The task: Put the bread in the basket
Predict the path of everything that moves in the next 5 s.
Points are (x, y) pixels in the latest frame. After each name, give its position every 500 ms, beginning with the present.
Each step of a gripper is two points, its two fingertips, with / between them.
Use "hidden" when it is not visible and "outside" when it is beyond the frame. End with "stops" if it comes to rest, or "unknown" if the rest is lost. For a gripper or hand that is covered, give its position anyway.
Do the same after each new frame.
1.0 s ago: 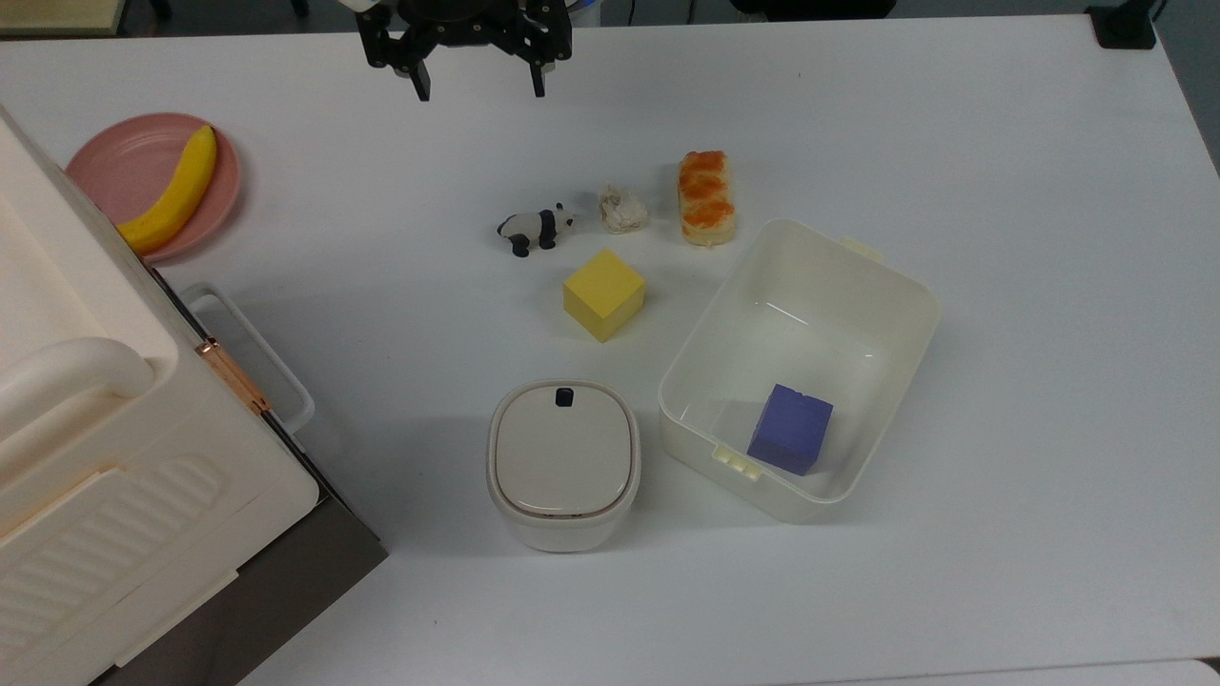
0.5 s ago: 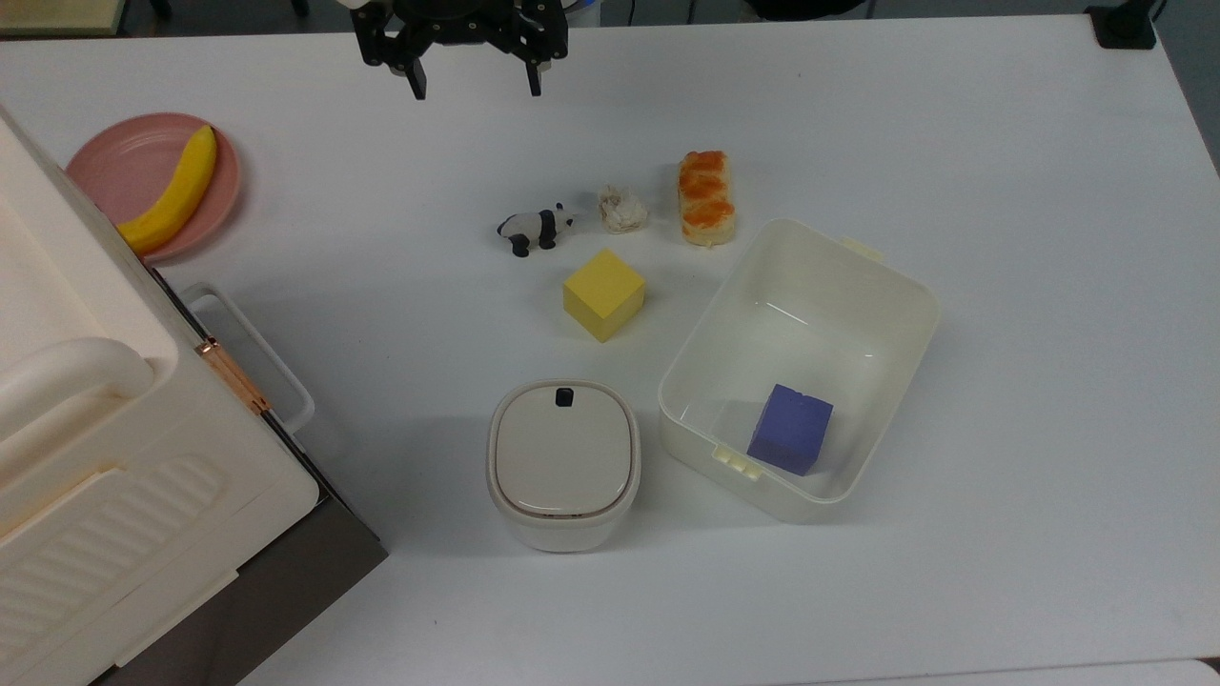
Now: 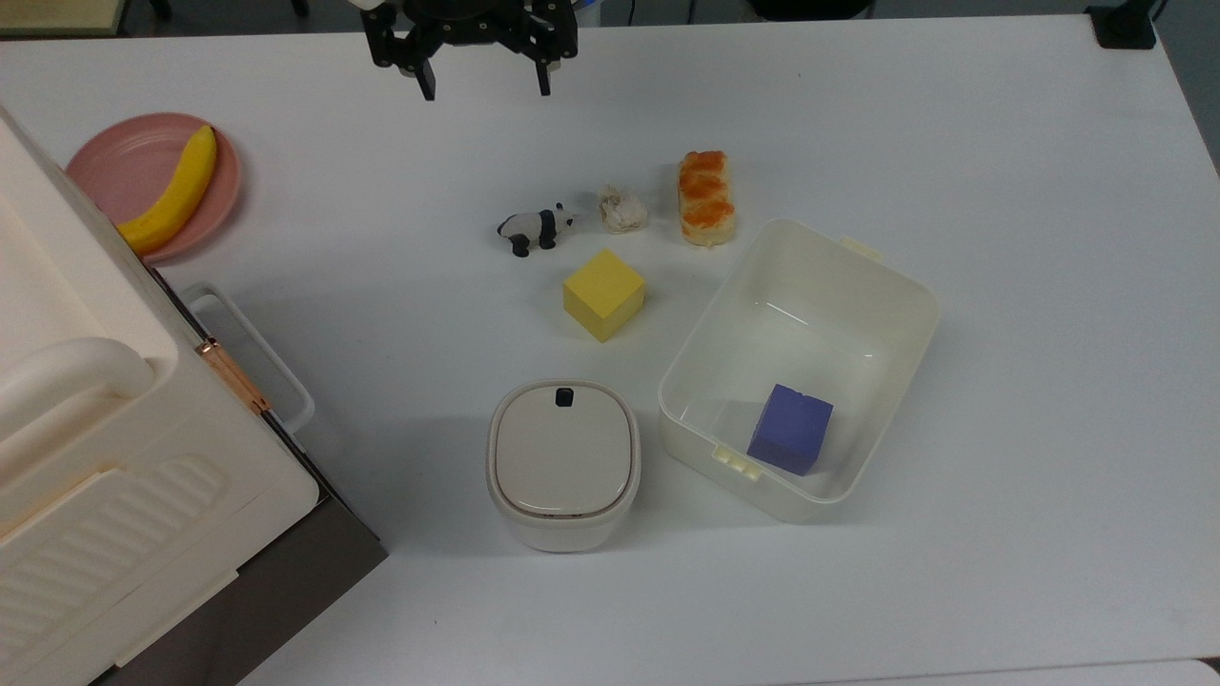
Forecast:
golden bread roll: (707, 198) (707, 198) (707, 198) (708, 198) (709, 198) (714, 191) (749, 173) (770, 211) (760, 282) (739, 363) (724, 399)
gripper: (436, 96)/(542, 91) (536, 100)/(636, 89) (629, 117)/(720, 106) (668, 155)/(749, 147) (680, 192)/(751, 183) (694, 196)/(721, 192) (736, 160)/(752, 158) (761, 193)/(785, 191) (730, 297)/(766, 302) (715, 295)/(808, 310) (709, 253)/(810, 266)

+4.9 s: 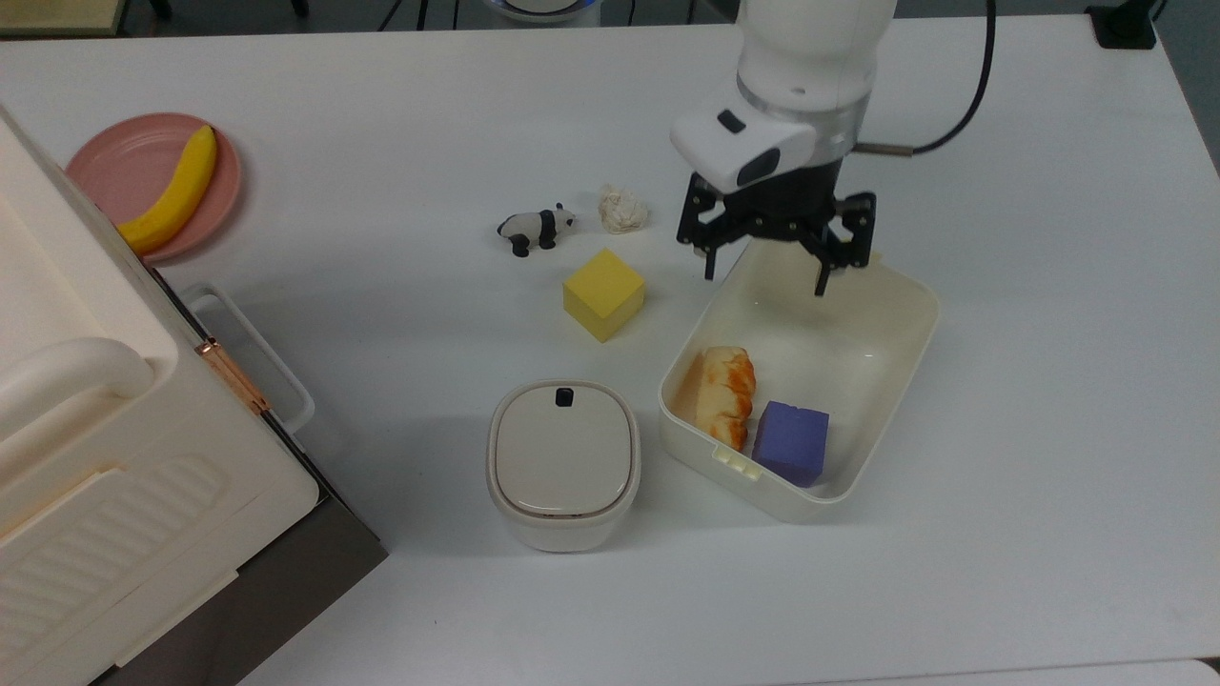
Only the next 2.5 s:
gripper: (716, 277)/(815, 292) (616, 104)/(723, 107) (447, 51)/(557, 42) (411, 50)/(521, 38) (412, 49)/(521, 43) (408, 56)/(519, 60)

